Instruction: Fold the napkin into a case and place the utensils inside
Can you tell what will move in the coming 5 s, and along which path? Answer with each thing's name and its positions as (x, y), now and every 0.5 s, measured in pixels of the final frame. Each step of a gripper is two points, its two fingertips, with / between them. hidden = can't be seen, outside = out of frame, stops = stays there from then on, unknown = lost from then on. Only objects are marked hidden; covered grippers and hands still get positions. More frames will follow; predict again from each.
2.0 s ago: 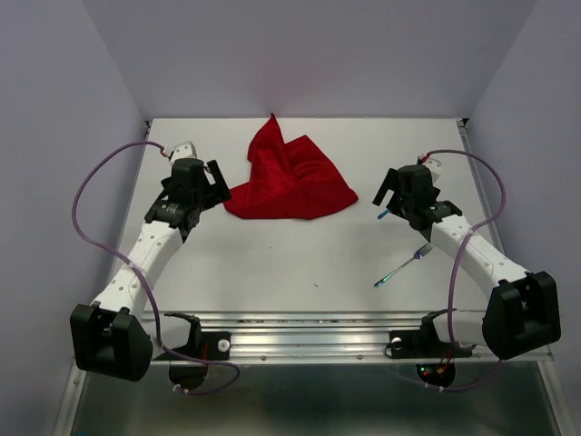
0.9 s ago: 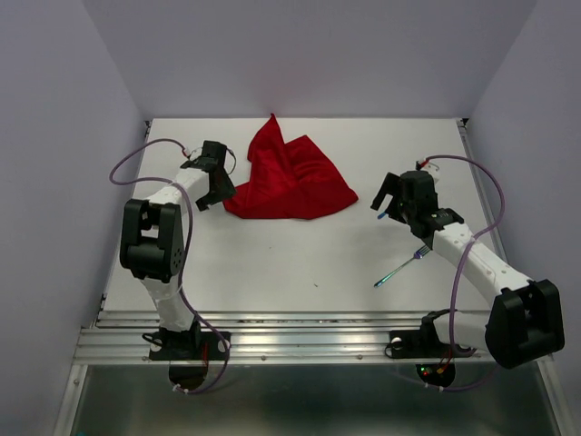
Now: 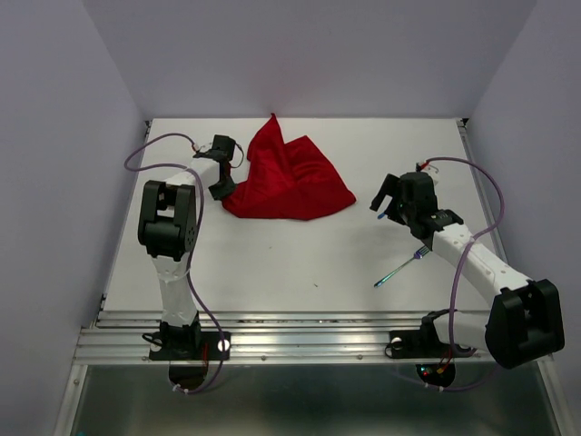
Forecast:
robot's left gripper: (222, 199)/(225, 197) (224, 199)/(224, 199) (229, 211)/(229, 211) (233, 211)/(233, 211) (234, 213)/(234, 213) (234, 203)/(234, 203) stops
robot's right gripper: (375, 200)/(401, 213) (355, 193)/(383, 201) (333, 180)/(348, 184) (327, 177)/(338, 179) (331, 179)/(331, 179) (332, 155)/(332, 155) (322, 166)/(334, 168) (321, 173)/(331, 174) (327, 174)/(327, 174) (329, 162)/(329, 162) (327, 171)/(331, 171)

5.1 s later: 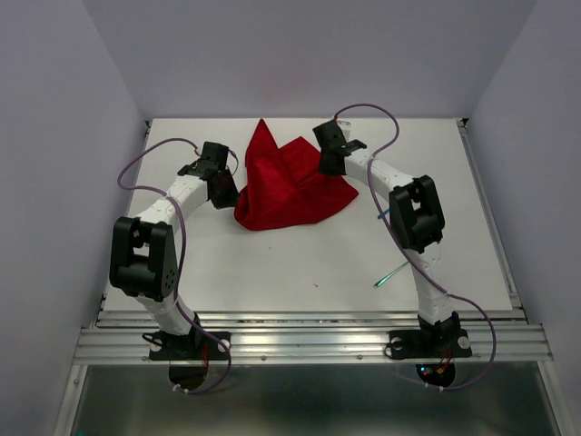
red cloth napkin: (289, 184) (294, 178) (293, 123) (289, 112) (295, 173) (293, 224) (288, 221) (284, 205) (283, 206) (283, 214) (284, 219)
robot's left gripper: (236, 204)/(236, 204) (236, 199)/(236, 199) (211, 87)/(211, 87) (156, 58)/(156, 58) (128, 112)/(128, 112) (195, 140)/(195, 140) (211, 157)/(211, 157) (210, 130)/(210, 130) (212, 155)/(212, 155) (208, 195)/(208, 195) (208, 212)/(208, 212)
robot's right gripper: (329, 171)/(329, 171) (335, 167)/(335, 167) (376, 65)/(376, 65) (426, 48)/(426, 48) (488, 87)/(488, 87) (401, 125)/(401, 125) (363, 145)/(363, 145) (354, 122)/(354, 122) (361, 144)/(361, 144) (356, 199)/(356, 199) (358, 216)/(358, 216)

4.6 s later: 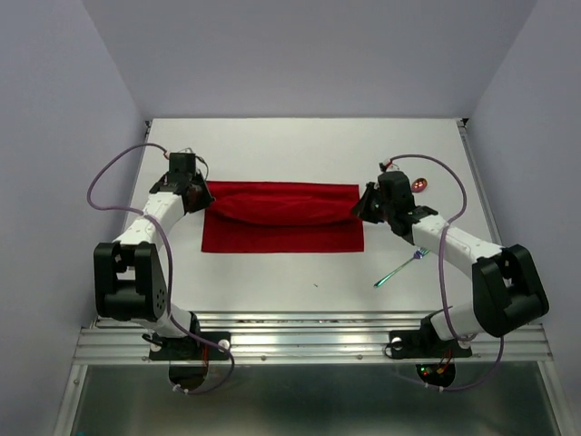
robot's left gripper: (208, 203)/(208, 203) (208, 211)/(208, 211) (210, 211)/(210, 211) (211, 225)/(211, 225) (213, 230)/(213, 230) (209, 210)/(209, 210) (208, 209)/(208, 209) (213, 231)/(213, 231) (202, 239)/(225, 226) (207, 220)/(217, 214) (216, 204)/(221, 201)
robot's right gripper: (354, 209)/(354, 209) (359, 215)/(359, 215) (365, 212)/(365, 212) (366, 224)/(366, 224) (365, 233)/(365, 233) (364, 222)/(364, 222) (363, 217)/(363, 217) (365, 226)/(365, 226) (357, 231)/(372, 236) (362, 227)/(367, 228) (357, 220)/(359, 221)

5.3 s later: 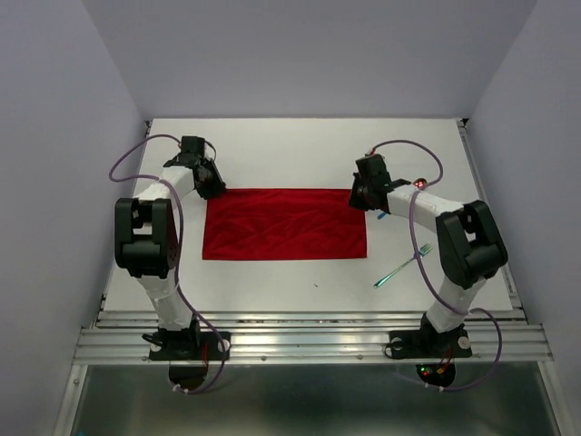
red cloth napkin: (285, 224) (286, 221) (286, 220) (286, 220) (286, 218) (286, 218) (286, 218) (290, 215) stops
robot's left gripper: (220, 194)/(225, 192) (223, 184)/(227, 182) (224, 177)/(229, 175) (255, 189)/(260, 187) (263, 182)/(267, 180) (255, 180)/(259, 178) (235, 178)/(239, 176) (218, 188)/(222, 186) stops
robot's right gripper: (350, 203)/(351, 203) (348, 186)/(349, 186) (340, 179)/(340, 179) (297, 195)/(297, 195) (295, 182)/(296, 182) (307, 183)/(308, 183) (316, 186)/(316, 186) (338, 183)/(338, 183) (343, 184)/(343, 184) (360, 183)/(360, 183) (369, 185)/(369, 185)

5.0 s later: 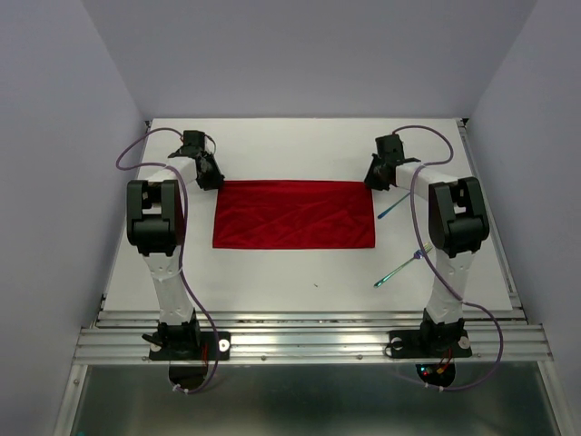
robot's left gripper: (219, 187)/(223, 185) (217, 188)/(223, 185) (205, 205)/(225, 196) (209, 220)/(230, 213) (208, 220)/(229, 214) (206, 216)/(226, 209) (212, 216)/(229, 210) (217, 215)/(226, 212) (222, 211)/(222, 211) (224, 208)/(224, 208) (247, 197)/(247, 197)
robot's right gripper: (369, 185)/(369, 185) (369, 178)/(369, 178) (377, 190)/(378, 191) (374, 211)/(380, 213) (370, 212)/(376, 215) (372, 212)/(372, 212) (371, 212)/(371, 212) (370, 212)/(370, 212) (368, 212)/(368, 212) (367, 212)/(367, 212) (363, 213)/(363, 213)

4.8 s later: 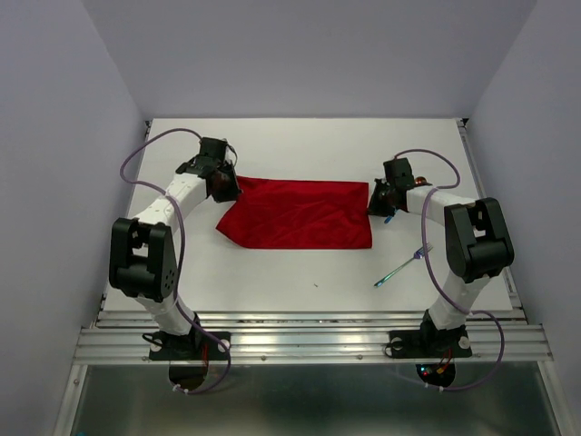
red cloth napkin: (299, 213) (305, 213) (310, 213) (310, 213) (310, 213) (314, 213) stops
robot's left gripper: (237, 197)/(237, 197) (260, 188)/(260, 188) (261, 186)/(261, 186) (261, 186)/(261, 186) (262, 181)/(262, 181) (278, 174)/(278, 174) (287, 179)/(287, 179) stops
robot's right gripper: (365, 212)/(365, 212) (362, 213)/(364, 213) (334, 178)/(334, 178) (297, 179)/(297, 179) (297, 183)/(297, 183) (297, 183)/(297, 183) (294, 182)/(294, 182) (290, 181)/(290, 181) (284, 181)/(284, 181) (304, 173)/(305, 174) (357, 196)/(365, 199)

